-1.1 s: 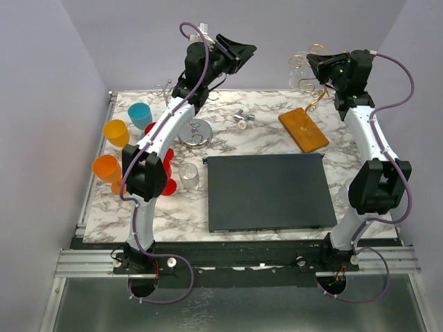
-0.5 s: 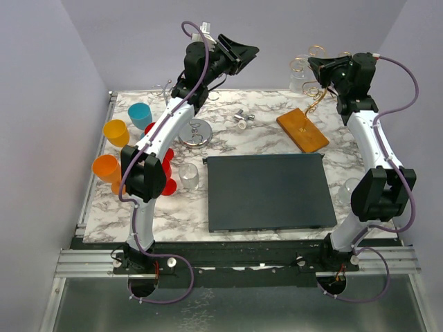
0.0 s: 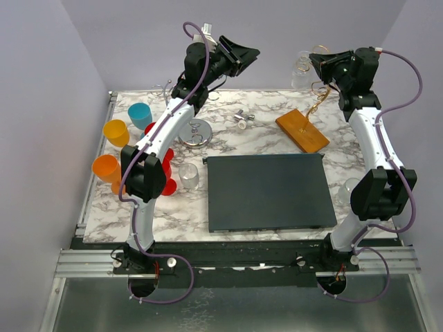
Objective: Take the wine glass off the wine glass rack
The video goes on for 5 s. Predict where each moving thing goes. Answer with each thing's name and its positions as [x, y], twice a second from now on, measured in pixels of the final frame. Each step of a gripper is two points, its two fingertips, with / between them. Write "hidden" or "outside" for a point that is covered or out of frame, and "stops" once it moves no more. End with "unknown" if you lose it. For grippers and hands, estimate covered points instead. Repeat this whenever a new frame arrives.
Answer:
clear wine glass: [301, 70] [301, 71] [300, 75] [301, 78] [301, 80] [300, 81] [300, 83] [297, 85] [294, 88] [291, 90] [286, 89]
robot's left gripper: [254, 56]/[256, 50] [254, 55]/[257, 50] [257, 57]/[260, 52] [262, 60]/[265, 55] [264, 61]/[267, 56] [265, 62]/[268, 57] [270, 67]/[273, 61] [267, 81]/[272, 74] [267, 81]/[272, 74] [265, 84]/[270, 75] [258, 91]/[265, 81]
robot's right gripper: [313, 56]/[313, 56] [313, 56]/[313, 56] [311, 60]/[311, 60] [313, 63]/[313, 63] [313, 66]/[313, 66] [311, 66]/[311, 66] [310, 67]/[310, 67] [306, 70]/[306, 70] [303, 73]/[303, 73] [301, 73]/[301, 73] [296, 74]/[296, 74]

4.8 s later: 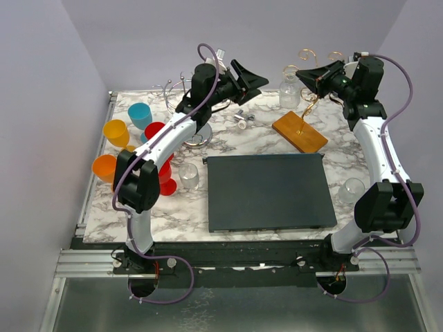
clear wine glass: [289, 91] [280, 86] [272, 75] [265, 67] [259, 66] [255, 71] [238, 87] [199, 126] [186, 178] [186, 206] [190, 211]
robot's left gripper: [260, 91]/[266, 81] [254, 96]/[262, 84] [252, 89]/[256, 76] [250, 87]/[253, 74] [251, 78]/[250, 68] [248, 78]/[248, 76] [242, 85]/[242, 85] [201, 127]/[202, 127] [188, 193]/[189, 193] [197, 213]/[197, 213] [196, 212]/[206, 211]
robot's right gripper: [297, 74]/[297, 74] [289, 69]/[289, 69] [284, 59]/[284, 59] [278, 49]/[278, 49] [272, 47]/[272, 47] [276, 57]/[276, 57] [276, 68]/[277, 78] [278, 68]/[287, 80] [276, 75]/[287, 86] [274, 81]/[286, 91] [274, 83]/[286, 93]

